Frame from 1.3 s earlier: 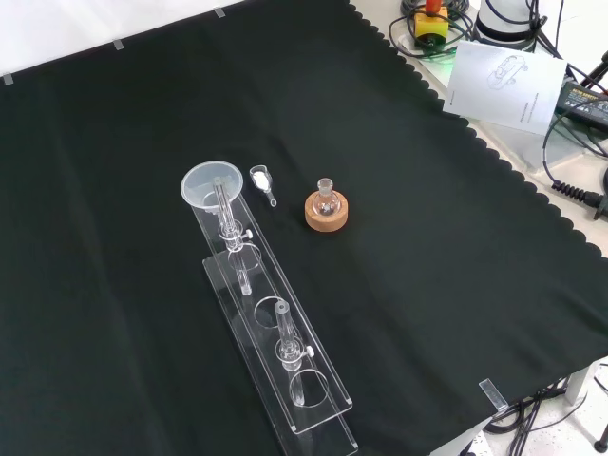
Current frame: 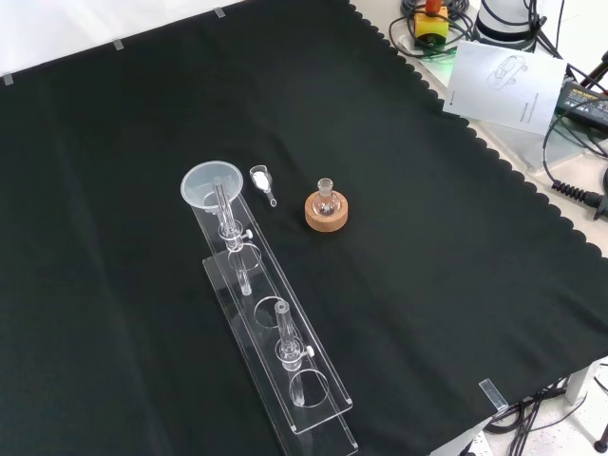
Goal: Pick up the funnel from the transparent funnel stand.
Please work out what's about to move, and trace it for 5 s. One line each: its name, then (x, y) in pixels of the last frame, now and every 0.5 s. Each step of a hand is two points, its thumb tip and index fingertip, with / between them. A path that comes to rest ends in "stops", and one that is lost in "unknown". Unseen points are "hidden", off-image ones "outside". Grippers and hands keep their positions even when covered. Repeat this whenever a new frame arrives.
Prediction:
white robot hand: outside outside (265, 5)/(183, 0) (254, 36)/(172, 18) (246, 86)/(160, 80) (245, 123)/(155, 125) (246, 151)/(155, 158) (247, 168)/(155, 178) (249, 180)/(154, 191) (251, 187)/(155, 199) (253, 191)/(158, 205)

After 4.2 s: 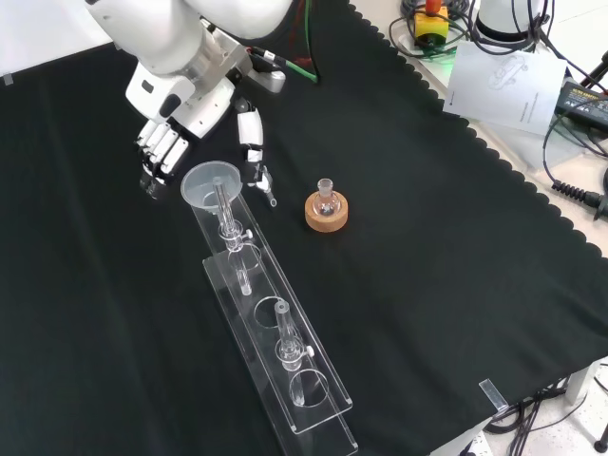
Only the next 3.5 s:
translucent plastic funnel: (212, 189) (212, 189) (212, 189) (213, 188) (214, 187) (213, 174) (209, 153) (223, 114)
white robot hand: (250, 184)/(154, 196) (252, 189)/(156, 202) (254, 193)/(159, 208) (255, 193)/(163, 208) (256, 191)/(166, 206) (255, 178)/(163, 192) (253, 160)/(158, 167) (267, 124)/(170, 124)

